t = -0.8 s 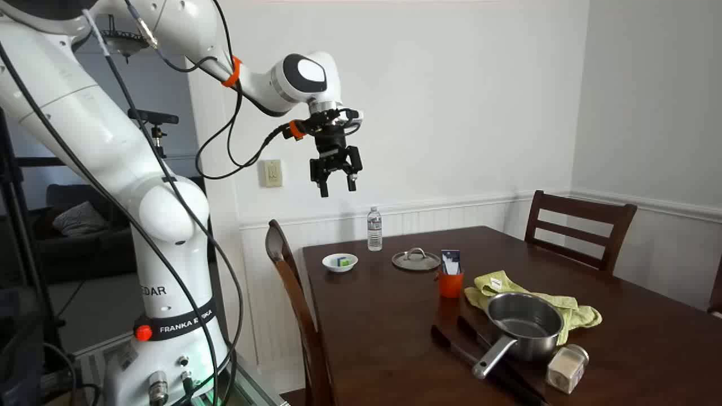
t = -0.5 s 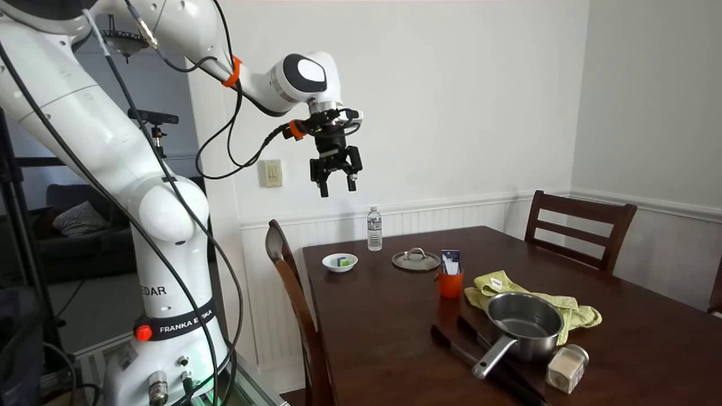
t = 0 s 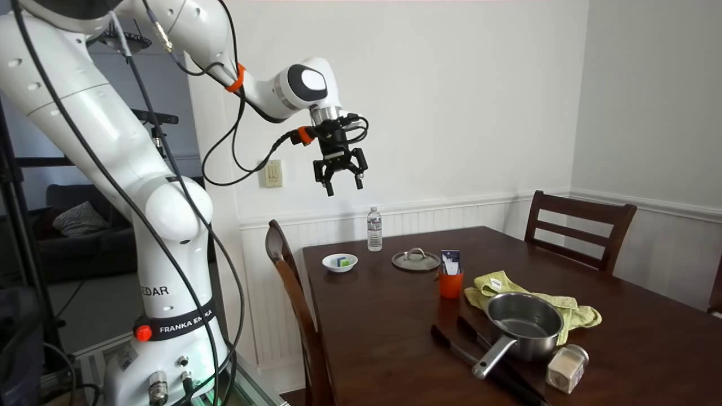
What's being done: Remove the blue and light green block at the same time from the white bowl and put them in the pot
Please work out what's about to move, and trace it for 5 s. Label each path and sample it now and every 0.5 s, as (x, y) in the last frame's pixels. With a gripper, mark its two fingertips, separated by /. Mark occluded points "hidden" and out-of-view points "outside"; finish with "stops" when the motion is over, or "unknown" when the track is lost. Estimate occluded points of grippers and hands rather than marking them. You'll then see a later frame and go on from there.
light green block: (344, 263) (344, 263) (344, 263) (344, 263) (344, 263) (344, 263) (355, 256) (369, 247) (381, 239) (406, 249) (426, 256)
blue block: (341, 262) (341, 262) (341, 262) (341, 262) (341, 262) (341, 262) (353, 254) (367, 245) (380, 237) hidden hidden
gripper: (361, 188)/(334, 195) (371, 208)/(346, 212) (356, 241)/(333, 241) (356, 242)/(334, 242) (354, 253)/(333, 255) (351, 260)/(335, 263) (345, 260)/(337, 261) (365, 235)/(357, 237) (386, 237)/(377, 240) (414, 247)/(404, 248) (439, 255)/(428, 255)

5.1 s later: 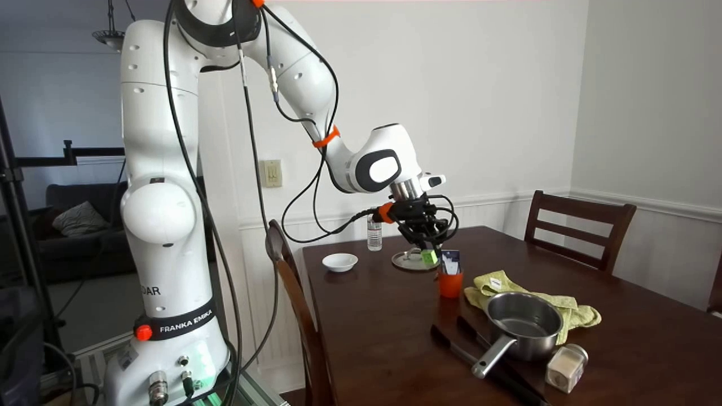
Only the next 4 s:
light green block: (429, 257) (447, 258) (522, 280) (541, 293) (547, 308) (529, 315) (507, 291) (508, 265) (539, 326)
blue block: hidden hidden (528, 276) (546, 290) (552, 305) (536, 312) (516, 289) (509, 248) hidden
gripper: (439, 255)/(427, 255) (458, 255)/(448, 253) (536, 280)/(524, 274) (559, 313)/(548, 305) (561, 312)/(550, 305) (546, 320)/(534, 314) (534, 296)/(506, 289) (535, 247)/(502, 248) (536, 272)/(505, 266)

